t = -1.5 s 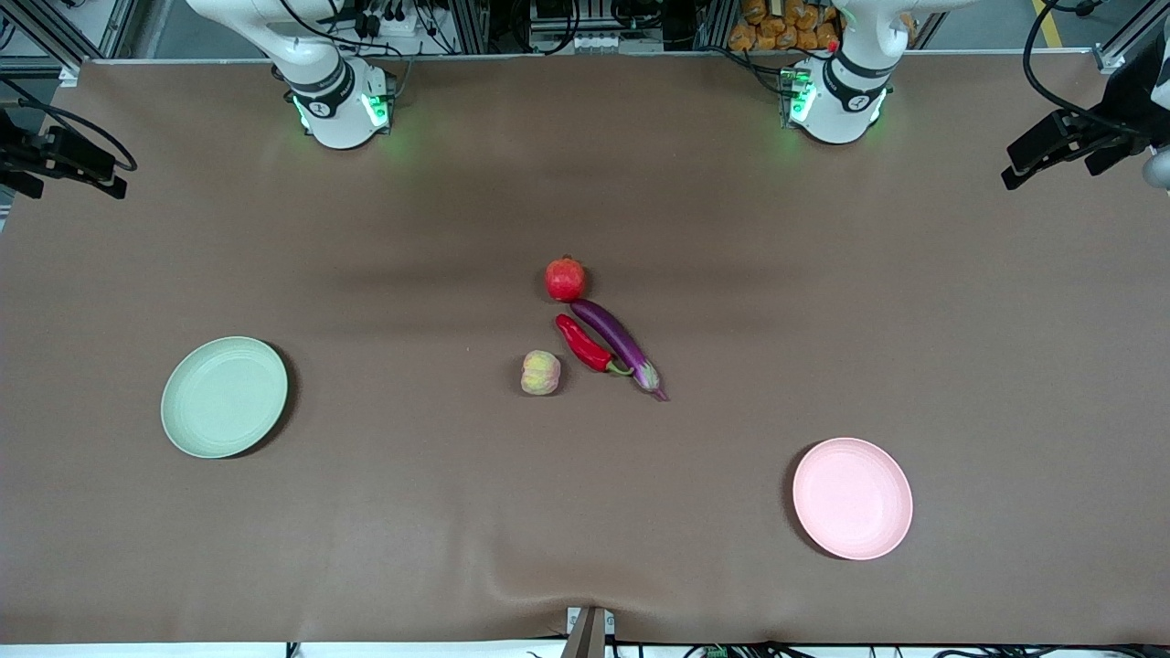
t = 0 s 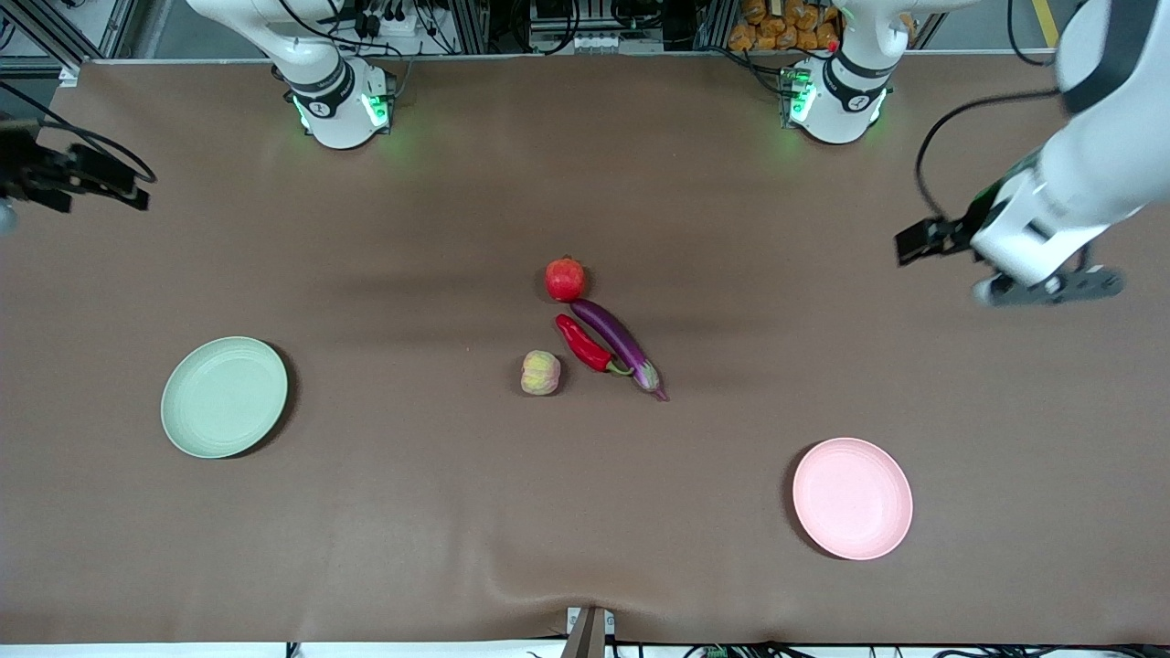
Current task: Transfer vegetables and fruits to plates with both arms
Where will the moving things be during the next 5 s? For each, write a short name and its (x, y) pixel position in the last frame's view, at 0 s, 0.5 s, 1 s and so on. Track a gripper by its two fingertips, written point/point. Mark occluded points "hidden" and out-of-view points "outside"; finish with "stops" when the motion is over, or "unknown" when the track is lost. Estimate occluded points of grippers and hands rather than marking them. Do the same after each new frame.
purple eggplant: (618, 344) (618, 344) (618, 344) (618, 344) (617, 344) (640, 349) (752, 361) (832, 388) (852, 423) (852, 441) (848, 452)
robot's left gripper: (901, 260)/(970, 255) (772, 313)/(828, 296) (670, 353)/(710, 324) (641, 388)/(671, 354) (633, 390)/(655, 366) (643, 391)/(655, 378) (768, 407)/(785, 396) (872, 444)/(889, 437) (871, 475)/(884, 466) (879, 494)/(889, 483) (875, 503)/(883, 491)
robot's right gripper: (76, 207)/(147, 204) (166, 301)/(226, 296) (242, 319)/(297, 311) (313, 300)/(366, 301) (368, 285)/(422, 289) (431, 268)/(484, 273) (494, 262)/(547, 264) (529, 266)/(579, 265) (541, 276)/(589, 273) (551, 279)/(598, 276) (551, 283)/(596, 281)

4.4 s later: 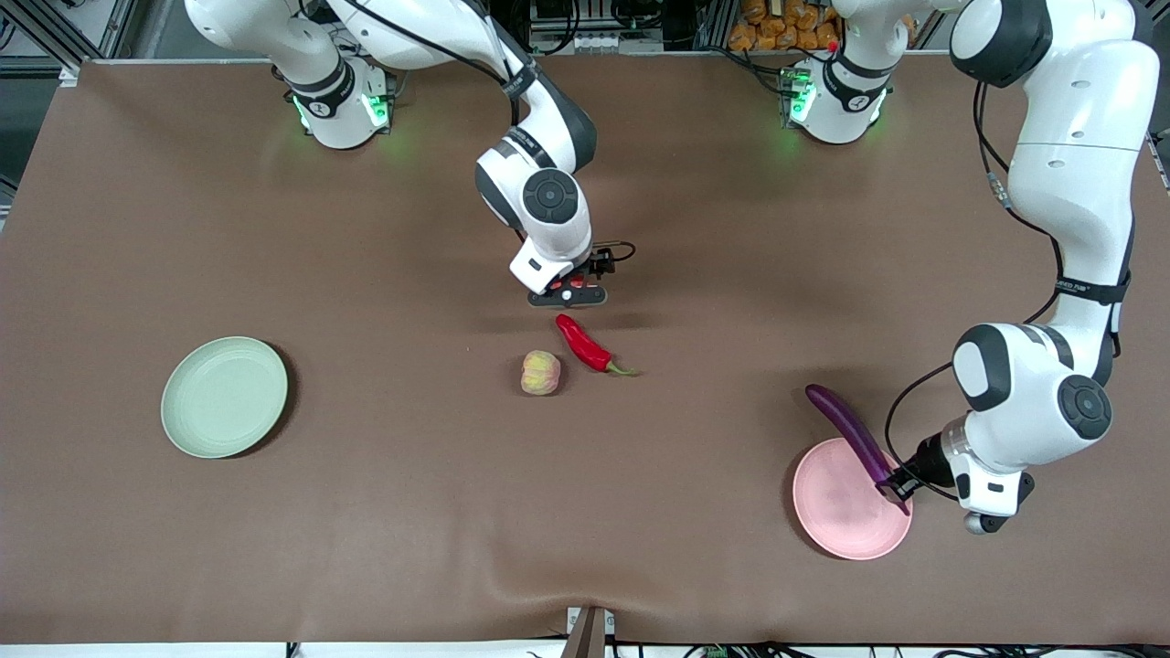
purple eggplant: (854, 437) (847, 450) (850, 457) (845, 465) (837, 484) stops
red pomegranate: (572, 285) (580, 285) (578, 287) (544, 302) (447, 328) (340, 357) (218, 374) (198, 386) (206, 385) (220, 376) (223, 375)
robot's left gripper: (881, 489)/(892, 478) (875, 502)/(883, 490) (885, 507)/(891, 494) (893, 522)/(907, 488) (873, 522)/(888, 482) (737, 480)/(762, 438) (637, 424)/(655, 376) (597, 374)/(608, 328) (583, 365)/(596, 322) (583, 372)/(597, 332) (584, 371)/(597, 338)
robot's right gripper: (549, 277)/(596, 274) (552, 282)/(598, 280) (552, 286)/(595, 284) (524, 292)/(564, 298) (419, 321)/(463, 332) (310, 353)/(359, 357) (194, 371)/(240, 361) (181, 391)/(216, 370) (189, 394)/(223, 370) (212, 411)/(248, 381) (275, 399)/(312, 379)

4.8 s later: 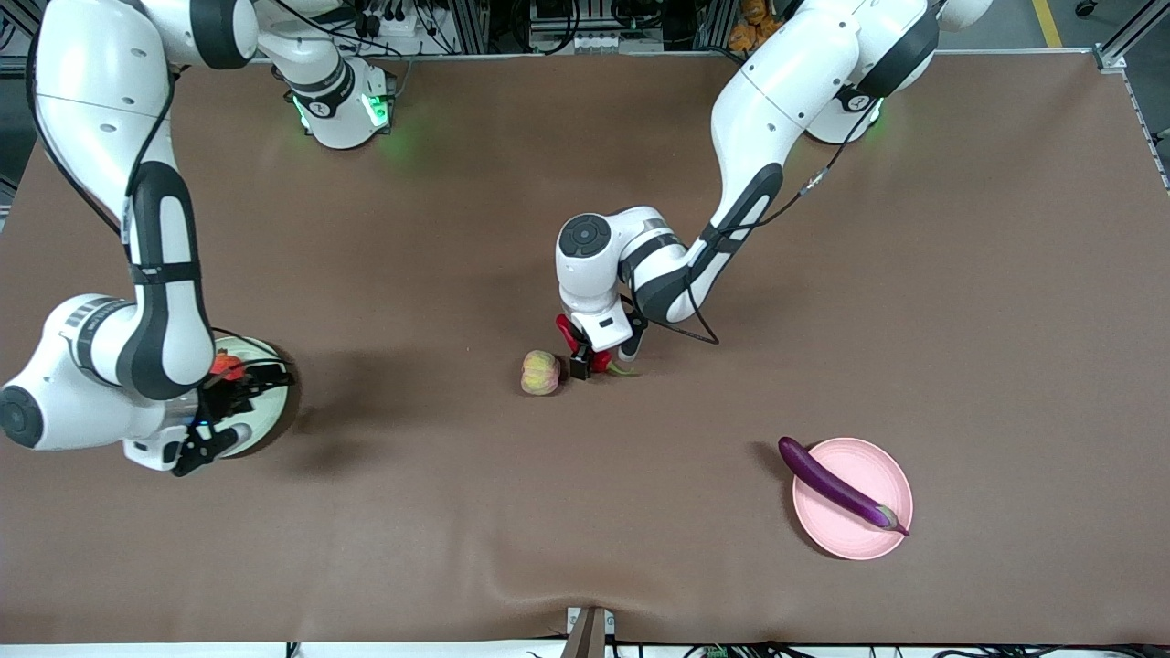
red chili pepper: (589, 347) (589, 354) (635, 369) (718, 392) (877, 430) (901, 449) (890, 462) (880, 468) (867, 477) stops
pale yellow-pink peach: (539, 373) (539, 373) (539, 373) (539, 373) (539, 373) (539, 373) (538, 374) (529, 381) (395, 392) (279, 401) (243, 410)
robot's left gripper: (584, 372)/(598, 333) (589, 370)/(596, 356) (626, 396)/(633, 382) (726, 420)/(736, 404) (874, 454)/(884, 439) (909, 477)/(917, 463) (893, 488)/(900, 475) (883, 493)/(889, 479) (868, 503)/(881, 472) (862, 507)/(880, 466) (861, 479)/(888, 439)
robot's right gripper: (250, 405)/(288, 380) (309, 392)/(350, 379) (370, 376)/(416, 374) (446, 371)/(494, 379) (487, 366)/(535, 370) (517, 360)/(565, 364) (518, 370)/(565, 376) (520, 383)/(552, 388) (412, 404)/(447, 408) (274, 411)/(304, 404) (233, 422)/(258, 404)

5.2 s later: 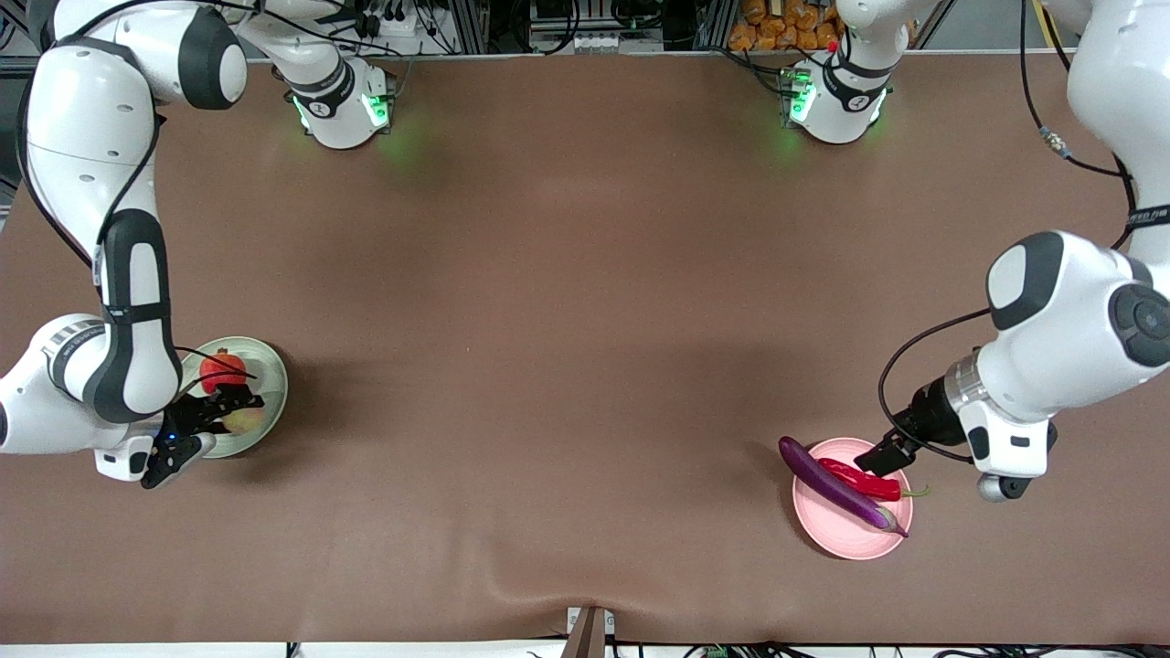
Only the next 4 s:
robot's left gripper: (861, 465)/(893, 426) (867, 433)/(905, 393) (903, 388)/(951, 351) (928, 344)/(990, 316) (965, 309)/(1039, 291) (1011, 236)/(1094, 224) (991, 187)/(1068, 176) (998, 182)/(1076, 172) (1014, 175)/(1093, 163)
robot's right gripper: (230, 426)/(258, 402) (243, 410)/(278, 389) (254, 374)/(298, 365) (191, 329)/(251, 322) (129, 263)/(198, 263) (80, 233)/(152, 233) (75, 225)/(148, 223) stops

